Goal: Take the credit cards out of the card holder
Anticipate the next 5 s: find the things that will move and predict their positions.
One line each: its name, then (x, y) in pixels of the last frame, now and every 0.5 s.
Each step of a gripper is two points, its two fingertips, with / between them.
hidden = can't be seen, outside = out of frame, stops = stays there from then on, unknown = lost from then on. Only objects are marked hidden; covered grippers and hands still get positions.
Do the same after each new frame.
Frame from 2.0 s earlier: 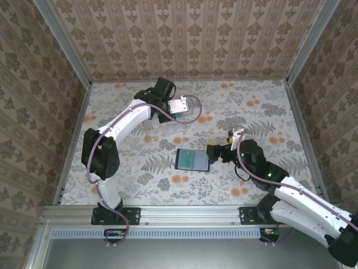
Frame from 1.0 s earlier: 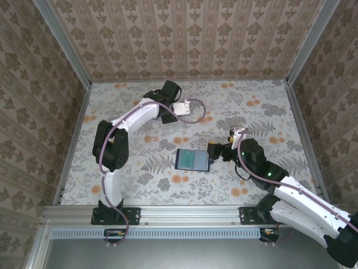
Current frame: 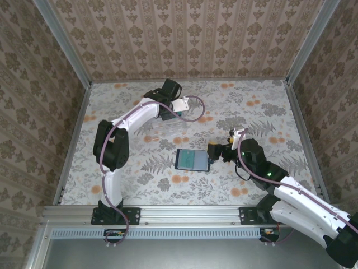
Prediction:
teal credit card: (186, 159) (186, 159) (186, 159) (186, 159) (188, 159) (189, 160) (190, 160) (191, 159) (192, 159) (193, 158) (196, 158)
robot's left gripper: (169, 109)/(170, 112) (167, 101)/(172, 109) (156, 123)/(166, 126) (164, 150)/(174, 149) (179, 159)/(185, 158) (182, 159)/(188, 158) (184, 160)/(190, 159) (183, 160)/(189, 160) (185, 160)/(191, 159) (187, 159)/(194, 159) (197, 156)/(203, 155)
robot's right gripper: (209, 143)/(227, 139) (206, 146)/(224, 143) (201, 150)/(207, 149) (203, 160)/(205, 159) (205, 161)/(207, 161) (205, 161)/(207, 161) (205, 161)/(207, 161) (209, 158)/(211, 158) stops

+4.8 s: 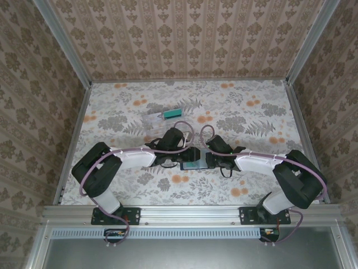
teal credit card: (194, 157) (200, 158) (206, 158) (208, 158) (206, 157) (205, 157) (203, 157) (199, 157) (190, 156) (180, 149) (178, 139)
robot's left gripper: (193, 157)/(200, 156) (200, 155)/(206, 154) (193, 155)/(200, 154) (193, 156)/(199, 155) (194, 158)/(199, 157) (195, 158)/(200, 157) (197, 158)/(197, 158) (191, 158)/(191, 158) (184, 156)/(184, 156) (175, 149)/(175, 149) (165, 128)/(165, 128)
robot's right gripper: (209, 160)/(211, 159) (211, 160)/(214, 160) (215, 154)/(218, 154) (212, 157)/(214, 157) (210, 157)/(211, 157) (209, 157)/(211, 157) (208, 158)/(210, 158) (208, 158)/(210, 158) (208, 158)/(210, 158) (209, 150)/(216, 150) (210, 150)/(228, 149)

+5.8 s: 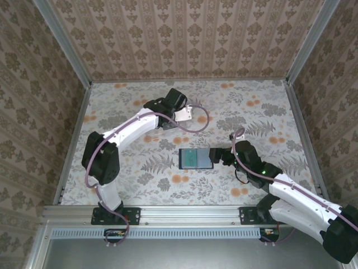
teal credit card: (175, 122) (176, 118) (175, 117) (174, 116) stops
robot's left gripper: (170, 117)/(170, 118) (172, 115)/(172, 115) (171, 115)/(171, 115) (170, 111)/(170, 114) (169, 106)/(170, 113) (167, 104)/(170, 112) (150, 120)/(165, 123) (168, 150)/(178, 147) (182, 158)/(191, 155) (182, 154)/(191, 151) (185, 156)/(194, 154)
robot's right gripper: (212, 149)/(230, 149) (212, 149)/(231, 149) (213, 149)/(231, 149) (213, 149)/(231, 149) (212, 149)/(230, 149) (212, 149)/(230, 149) (209, 154)/(219, 153) (208, 158)/(215, 157) stops

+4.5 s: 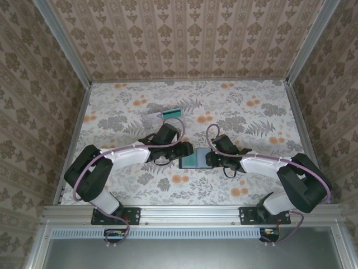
teal credit card: (190, 157) (190, 157) (190, 157) (192, 157) (197, 155) (202, 156) (205, 157) (205, 156) (203, 157) (202, 159) (201, 159)
robot's left gripper: (182, 154)/(191, 151) (185, 156)/(194, 154) (182, 157)/(192, 155) (186, 158)/(196, 155) (194, 156)/(204, 154) (198, 155)/(207, 152) (193, 155)/(202, 152) (192, 155)/(201, 152) (193, 156)/(201, 153) (191, 157)/(200, 154) (192, 158)/(197, 156)
robot's right gripper: (208, 159)/(214, 159) (208, 159)/(214, 159) (207, 159)/(214, 159) (208, 159)/(214, 159) (207, 159)/(213, 159) (213, 157)/(219, 157) (211, 155)/(215, 155) (209, 157)/(211, 157) (208, 157)/(210, 157) (207, 160)/(208, 160) (204, 160)/(206, 160)

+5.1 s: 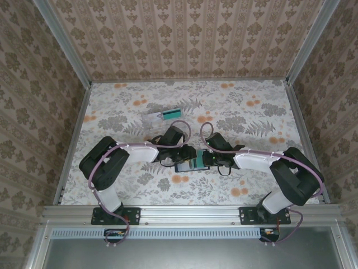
teal credit card: (200, 159) (198, 159) (192, 160) (184, 159) (174, 145) (168, 126) (172, 120) (175, 118) stops
robot's left gripper: (192, 158)/(196, 157) (191, 158)/(191, 158) (186, 159)/(186, 159) (178, 158)/(178, 158) (172, 144)/(172, 144) (165, 122)/(165, 122) (169, 116)/(169, 116) (172, 115)/(172, 115) (173, 115)/(173, 115) (175, 115)/(175, 115) (170, 110)/(171, 113)
robot's right gripper: (204, 160)/(206, 160) (204, 160)/(205, 160) (204, 160)/(205, 160) (203, 160)/(205, 160) (204, 159)/(207, 159) (204, 151)/(221, 149) (211, 147)/(229, 146) stops

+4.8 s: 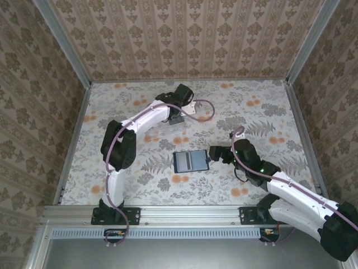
teal credit card: (176, 117) (174, 114) (172, 112) stops
robot's left gripper: (173, 114)/(173, 114) (168, 107)/(169, 110) (166, 106)/(167, 111) (160, 98)/(165, 105) (138, 119)/(159, 122) (157, 153)/(171, 150) (174, 159)/(185, 155) (178, 160)/(189, 155) (177, 163)/(188, 158) (179, 162)/(190, 159) (186, 159)/(196, 156)
robot's right gripper: (212, 147)/(231, 147) (213, 147)/(231, 147) (213, 147)/(231, 147) (211, 148)/(229, 148) (203, 152)/(217, 150) (202, 158)/(207, 157) (203, 161)/(207, 160) stops

